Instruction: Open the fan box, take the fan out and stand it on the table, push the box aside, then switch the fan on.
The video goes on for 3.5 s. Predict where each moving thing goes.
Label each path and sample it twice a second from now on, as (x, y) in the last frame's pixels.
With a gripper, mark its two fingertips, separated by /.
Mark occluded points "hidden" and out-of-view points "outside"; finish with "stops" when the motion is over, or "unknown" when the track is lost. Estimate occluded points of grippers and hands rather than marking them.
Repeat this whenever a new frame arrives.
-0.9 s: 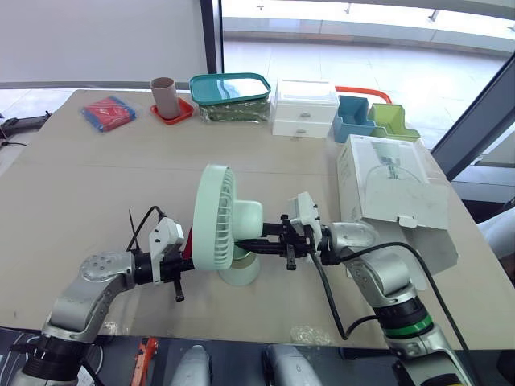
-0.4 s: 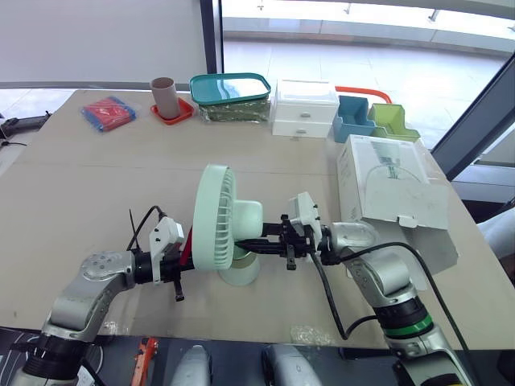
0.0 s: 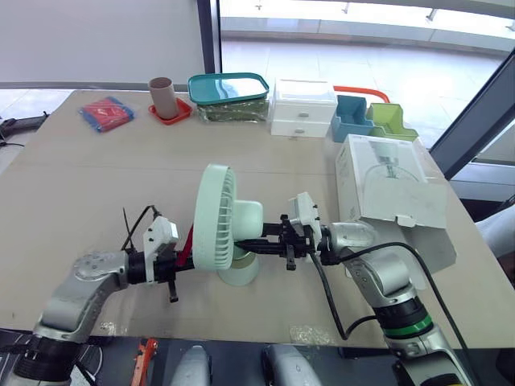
mint green desk fan: (228, 228) (230, 191) (230, 182) (229, 181) (229, 181) (230, 181) stops
left gripper: (221, 253)/(220, 250) (205, 259)/(204, 256) (207, 259)/(207, 256) (207, 246)/(206, 243) (209, 239)/(207, 237) (211, 239)/(205, 232) (210, 238)/(197, 223) (210, 236)/(190, 213)
right gripper: (234, 244)/(237, 231) (240, 213)/(243, 200) (237, 200)/(241, 189) (234, 197)/(238, 186) (233, 199)/(237, 183) (245, 216)/(251, 193) (264, 242)/(274, 214) (283, 267)/(297, 234)

